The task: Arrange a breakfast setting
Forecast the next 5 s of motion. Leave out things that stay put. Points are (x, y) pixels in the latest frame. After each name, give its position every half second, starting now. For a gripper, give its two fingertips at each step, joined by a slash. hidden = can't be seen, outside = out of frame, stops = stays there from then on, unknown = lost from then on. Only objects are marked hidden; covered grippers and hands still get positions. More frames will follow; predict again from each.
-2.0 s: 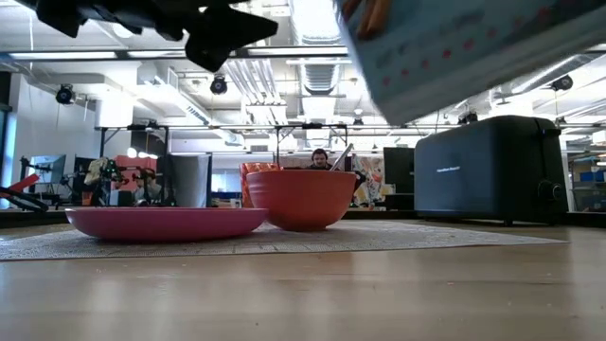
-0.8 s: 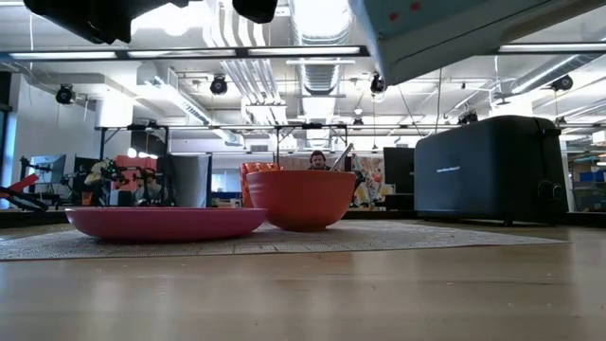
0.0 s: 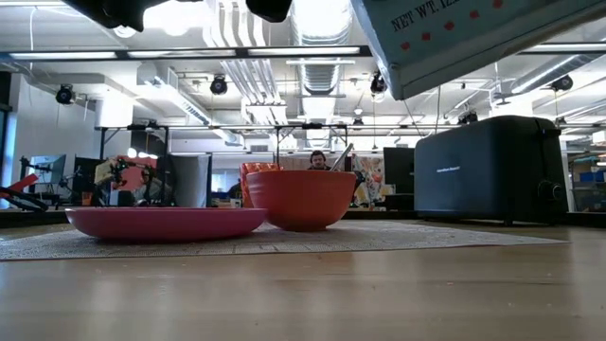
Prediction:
cinnamon squares cereal box: (453, 31) (447, 21) (446, 23) (443, 21) (441, 21) (447, 23) (452, 26) (449, 33) (434, 47) (374, 64) (327, 50)
robot's left gripper: outside outside outside outside outside outside outside outside outside (313, 3)/(313, 3) outside

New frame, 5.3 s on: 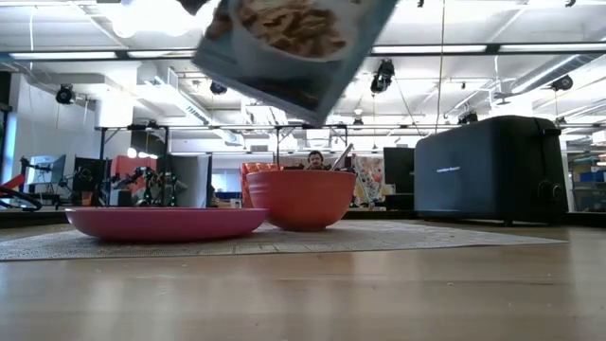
cinnamon squares cereal box: (298, 42) (230, 80) (197, 95) (165, 120) (166, 129) (168, 137) (171, 141) (175, 142) stops
robot's left gripper: outside (199, 39)/(199, 39) (173, 60)/(173, 60) (150, 81)/(150, 81) (124, 107)/(124, 107) (139, 122)/(139, 122) (144, 144)/(144, 144) (142, 148)/(152, 148) (135, 164)/(152, 164) (126, 160)/(144, 161) (132, 154)/(151, 156)

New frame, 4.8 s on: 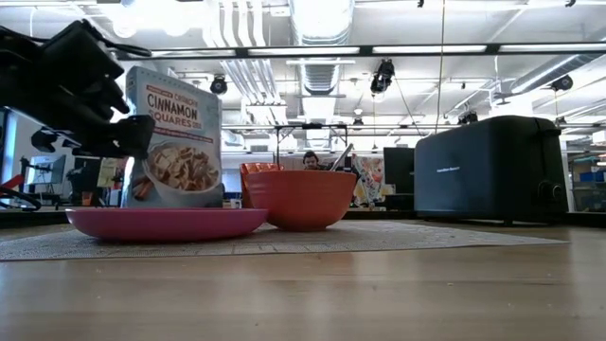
cinnamon squares cereal box: (172, 143) (181, 145) (201, 147) (193, 147) (166, 146) (151, 144) (146, 143) stops
robot's left gripper: (125, 154)/(145, 155) (137, 164)/(155, 166) (155, 181)/(160, 182) (154, 182)/(154, 182) (120, 181)/(120, 181) (91, 183)/(91, 183) (104, 181)/(106, 181) (94, 187)/(104, 192) (126, 181)/(133, 184) (177, 160)/(181, 159) (183, 175)/(187, 177)
robot's right gripper: outside outside outside outside outside outside outside outside outside outside (426, 59)/(426, 59)

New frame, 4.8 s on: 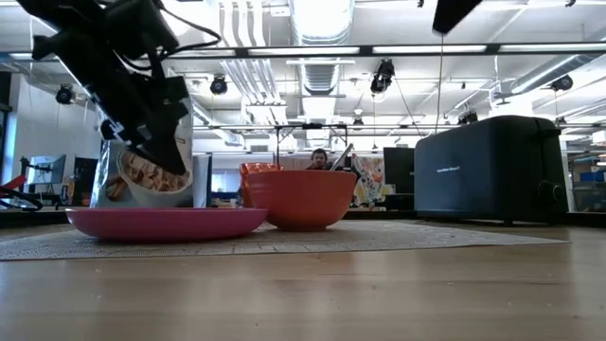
pink plate: (167, 224) (167, 224) (167, 224) (167, 224) (171, 224) (175, 224) (191, 225) (236, 228) (248, 228) (236, 227) (224, 226)
red-orange bowl: (302, 199) (302, 199) (302, 199) (302, 199) (314, 198) (326, 198) (347, 197) (382, 196) (385, 196) (377, 197) (370, 197)
gray woven placemat: (270, 238) (270, 238) (270, 238) (270, 238) (282, 240) (294, 243) (310, 247) (328, 250) (330, 250) (326, 250) (323, 249)
robot's left gripper: (178, 172)/(183, 172) (187, 185)/(192, 188) (206, 200)/(208, 202) (206, 207)/(209, 208) (207, 208)/(210, 209) (204, 211)/(207, 211) (208, 217)/(211, 217) (219, 213)/(221, 212) (221, 211)/(224, 210) stops
robot's right gripper: (439, 31)/(439, 32) (430, 105)/(430, 105) (444, 195)/(444, 195) (437, 210)/(437, 210) (435, 232)/(435, 232) (453, 236)/(453, 236) (537, 243)/(537, 243) (589, 237)/(589, 237) (584, 232)/(584, 232) (511, 231)/(511, 231) (489, 230)/(489, 230)

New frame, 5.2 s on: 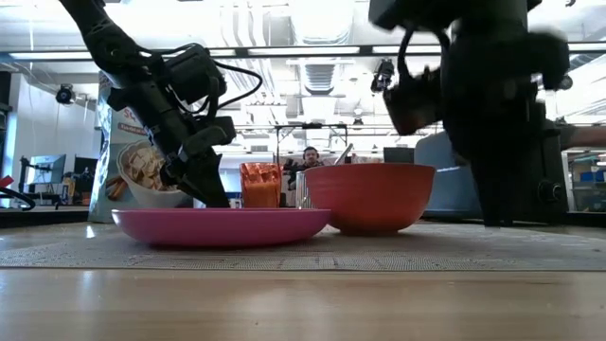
robot's left gripper: (223, 210)/(226, 209) (225, 209)/(228, 207) (282, 143)/(284, 139) (297, 102)/(298, 98) (311, 85)/(312, 82) (317, 57)/(318, 53) stops
robot's right gripper: (490, 208)/(490, 208) (450, 101)/(450, 101) (455, 102)/(455, 102) (424, 75)/(424, 76) (435, 94)/(439, 98) (454, 110)/(466, 108) (483, 120)/(494, 116) (478, 139)/(488, 135) (482, 140)/(488, 138) (472, 132)/(476, 131) (470, 130)/(475, 129)

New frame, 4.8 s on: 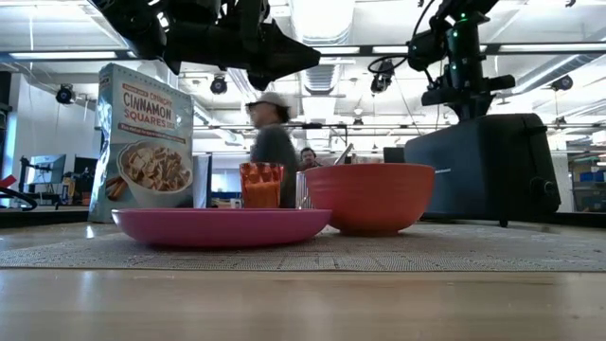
slice of toast: hidden hidden hidden hidden hidden (468, 116) (456, 90) (416, 37) (397, 7) (395, 5) (384, 17)
robot's left gripper: (316, 60)/(317, 56) (316, 60)/(316, 56) (316, 60)/(316, 57) (316, 66)/(317, 63) (316, 66)/(317, 63) (316, 66)/(317, 63) (316, 66)/(317, 63) outside outside (336, 6)/outside (338, 4)/outside
robot's right gripper: (470, 130)/(474, 129) (468, 131)/(478, 128) (469, 131)/(476, 129) (468, 131)/(473, 130) (475, 136)/(476, 135) (471, 118)/(472, 118) (466, 76)/(466, 76) (419, 7)/(419, 7) outside outside outside

